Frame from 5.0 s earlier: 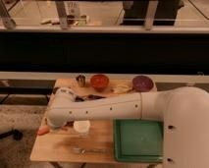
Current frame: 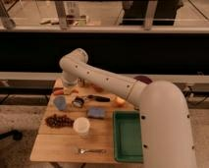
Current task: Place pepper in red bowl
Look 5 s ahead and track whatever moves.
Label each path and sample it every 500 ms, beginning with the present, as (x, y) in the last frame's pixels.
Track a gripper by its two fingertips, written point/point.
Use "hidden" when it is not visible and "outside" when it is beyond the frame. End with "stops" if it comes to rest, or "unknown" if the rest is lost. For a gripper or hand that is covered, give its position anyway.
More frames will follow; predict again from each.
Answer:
orange-red pepper: (65, 92) (68, 90) (72, 88) (79, 89) (84, 88) (89, 87) (95, 85) (99, 83) (101, 82) (102, 80) (103, 78)
robot's right gripper: (65, 91)/(64, 89) (67, 89)/(67, 87) (70, 87)/(70, 86) (77, 88)/(78, 86) (81, 87)/(82, 85) (88, 86)/(88, 85) (93, 85)/(94, 83) (98, 82)/(99, 80) (101, 81)/(102, 79) (102, 80)/(104, 78) (104, 79)/(106, 76)

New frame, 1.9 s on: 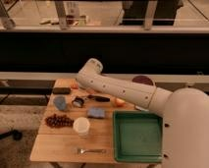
orange-red pepper: (83, 88) (88, 87) (94, 86) (98, 84) (101, 82) (102, 81) (103, 79) (102, 77) (101, 76) (99, 75) (97, 74)
robot's right gripper: (80, 87)/(81, 85) (87, 86)/(88, 85) (92, 85)/(93, 83) (97, 83)/(98, 81) (101, 81)/(101, 79) (102, 80)/(104, 78) (103, 79)/(105, 76) (103, 76)/(106, 74) (102, 77)/(104, 74) (99, 76)/(103, 72) (97, 75)/(101, 70)

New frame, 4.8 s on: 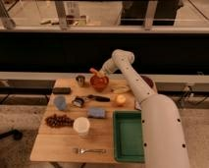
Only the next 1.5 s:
orange-red pepper: (97, 74) (98, 74) (98, 76) (97, 80)
robot's right gripper: (97, 75)/(101, 71) (96, 78)/(103, 68) (95, 80)/(104, 67) (94, 78)/(103, 65)

